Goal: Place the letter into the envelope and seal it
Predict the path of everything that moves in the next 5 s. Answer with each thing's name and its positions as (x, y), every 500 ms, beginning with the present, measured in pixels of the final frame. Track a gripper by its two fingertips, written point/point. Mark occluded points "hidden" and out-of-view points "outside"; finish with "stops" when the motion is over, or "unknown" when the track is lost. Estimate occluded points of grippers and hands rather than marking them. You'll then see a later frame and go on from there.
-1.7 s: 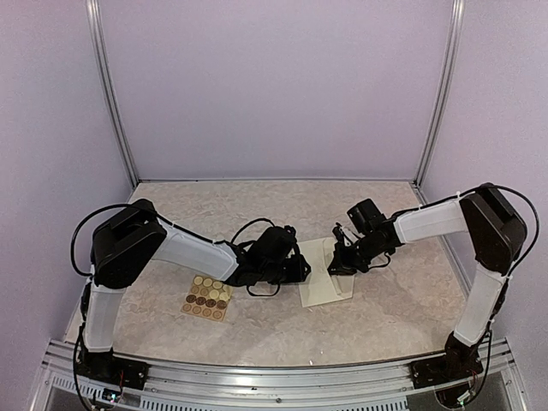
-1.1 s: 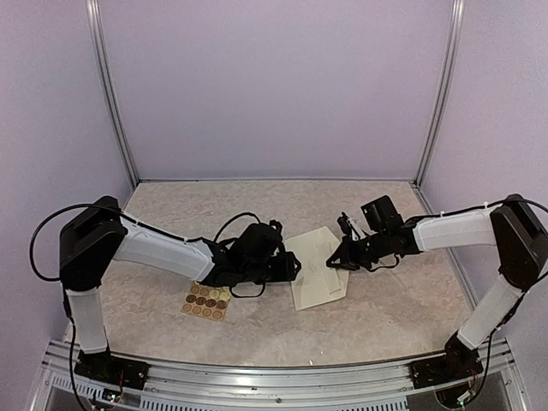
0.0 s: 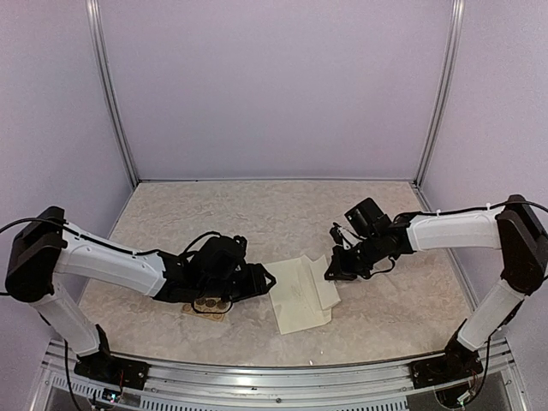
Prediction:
folded paper letter: (325, 283) (316, 285) (311, 287) (307, 288) (304, 288) (300, 291) (298, 293) (295, 294) stops
robot's left gripper: (256, 287)/(275, 281) (260, 296)/(276, 291) (266, 300)/(277, 296) (267, 300)/(277, 296) (266, 299)/(277, 296) (261, 298)/(273, 294) (260, 300)/(271, 296) (262, 300)/(271, 298) (262, 301)/(271, 298) (259, 296)/(270, 292) (254, 284)/(265, 280)
robot's right gripper: (326, 277)/(326, 277) (318, 284)/(318, 284) (312, 288)/(312, 288) (301, 287)/(301, 287) (296, 289)/(301, 290) (293, 288)/(309, 288) (293, 296)/(309, 296) (284, 297)/(301, 295) (278, 298)/(294, 296) (277, 289)/(296, 288) (283, 282)/(301, 281)

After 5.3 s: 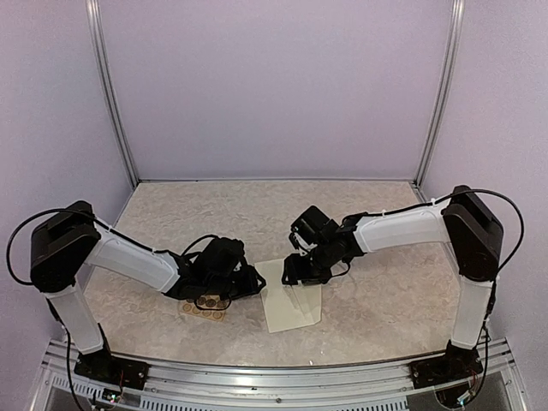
robot's left gripper: (253, 286)/(264, 282) (259, 286)/(268, 283) (261, 286)/(268, 283) (260, 284)/(268, 281) (258, 272)/(267, 269) (263, 290)/(272, 287) (263, 295)/(271, 293) (267, 295)/(275, 294) (273, 293)/(282, 291) (221, 276)/(238, 270) (192, 285)/(210, 278)
robot's right gripper: (284, 281)/(302, 280) (282, 278)/(296, 277) (278, 277)/(291, 277) (279, 274)/(293, 273) (318, 255)/(332, 256) (335, 273)/(343, 273) (305, 275)/(312, 275) (292, 290)/(294, 289) (295, 289)/(297, 289) (275, 270)/(285, 269) (260, 274)/(270, 272)

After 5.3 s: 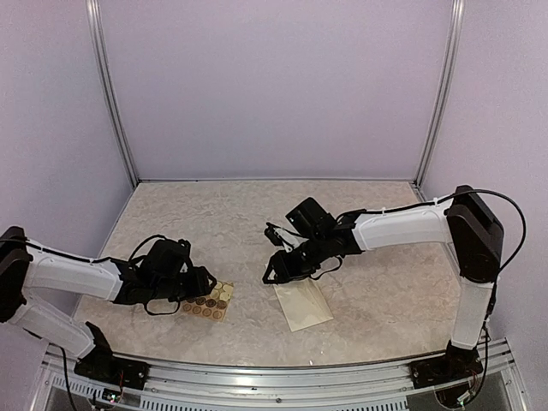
sheet of round stickers: (208, 298) (229, 304) (242, 310) (242, 310) (245, 301) (249, 287) (255, 234) (253, 230) (251, 225) stops
brown seal sticker: (222, 305) (241, 312) (254, 320) (254, 320) (257, 312) (260, 299) (265, 254) (264, 251) (262, 248) stops
robot's left gripper: (197, 286)/(216, 281) (224, 295)/(241, 292) (232, 289)/(250, 288) (225, 307)/(238, 305) (226, 313)/(237, 311) (217, 308)/(234, 305) (209, 247)/(224, 236) (242, 236)/(252, 230) (248, 232)/(249, 231) (245, 230)/(245, 230) (248, 233)/(248, 233)
robot's right gripper: (264, 281)/(275, 279) (261, 282)/(271, 280) (257, 281)/(269, 279) (245, 285)/(256, 282) (241, 292)/(250, 290) (246, 291)/(246, 291) (264, 213)/(264, 213) (264, 199)/(264, 199) (262, 202)/(262, 202) (286, 202)/(296, 200) (265, 243)/(270, 240)

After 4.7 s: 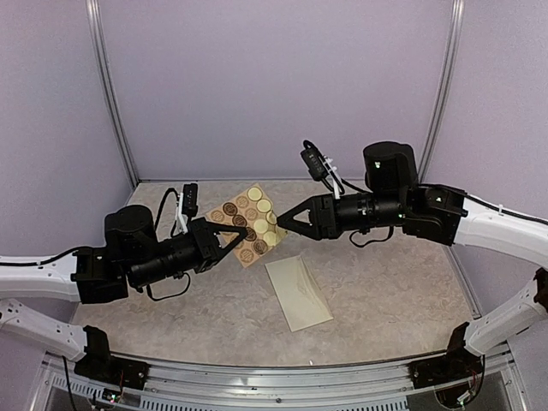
sheet of round stickers: (247, 225) (250, 229) (250, 230) (250, 230) (250, 232) (250, 235) stops
brown seal sticker: (259, 247) (261, 249) (261, 249) (261, 249) (261, 249) (262, 253) stops
robot's left gripper: (245, 231)/(246, 231) (248, 234)/(248, 234) (249, 233)/(249, 232) (249, 233)/(249, 233) (247, 236)/(247, 236) (248, 239)/(248, 238) stops
robot's right gripper: (278, 222)/(285, 219) (264, 243)/(269, 241) (263, 244)/(266, 242) (264, 244)/(264, 244) (264, 244)/(264, 244) (262, 243)/(262, 243) (263, 243)/(267, 241) (264, 246)/(270, 244) (263, 251)/(267, 249) (264, 253)/(264, 253) (262, 253)/(262, 253)

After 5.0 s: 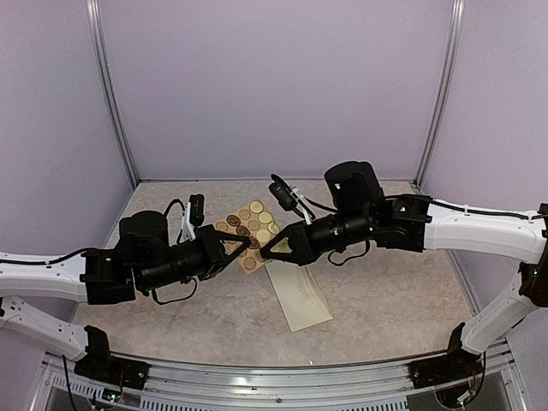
sheet of round stickers: (250, 237) (251, 239) (252, 241) (252, 241) (252, 244) (252, 245) (252, 249) (249, 244) (249, 242) (248, 243) (247, 247)
brown seal sticker: (263, 255) (264, 256) (264, 257) (264, 257) (263, 256) (263, 256) (265, 266) (263, 262) stops
robot's left gripper: (249, 241)/(249, 241) (249, 243)/(250, 242) (250, 245)/(251, 245) (250, 246)/(251, 246) (250, 248)/(250, 248) (251, 249)/(251, 249) (251, 254)/(251, 253) (247, 247)/(248, 247) (248, 246)/(248, 246) (248, 246)/(248, 246) (246, 251)/(247, 251)

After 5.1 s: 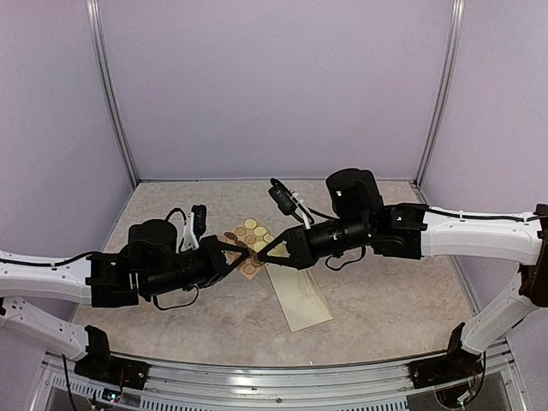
sheet of round stickers: (247, 247) (247, 250) (246, 250) (244, 253) (244, 253) (244, 253) (244, 253) (243, 253) (237, 255) (221, 263) (239, 284)
brown seal sticker: (259, 260) (261, 268) (259, 267) (258, 271) (258, 271) (258, 271) (256, 272) (256, 273) (263, 268) (281, 261) (320, 265)
robot's left gripper: (247, 252)/(247, 252) (247, 256)/(247, 256) (245, 254)/(245, 254) (243, 258)/(244, 258) (243, 258)/(244, 258) (243, 258)/(243, 257) (243, 258)/(243, 257) (243, 258)/(243, 257) (237, 260)/(237, 260) (220, 267)/(220, 267) (192, 273)/(212, 263)
robot's right gripper: (259, 257)/(259, 257) (258, 255)/(259, 255) (262, 262)/(274, 257) (249, 266)/(260, 261) (251, 268)/(260, 263) (256, 266)/(257, 265) (253, 270)/(253, 270) (252, 273)/(252, 273) (261, 266)/(261, 266) (282, 255)/(282, 255) (324, 259)/(324, 259)

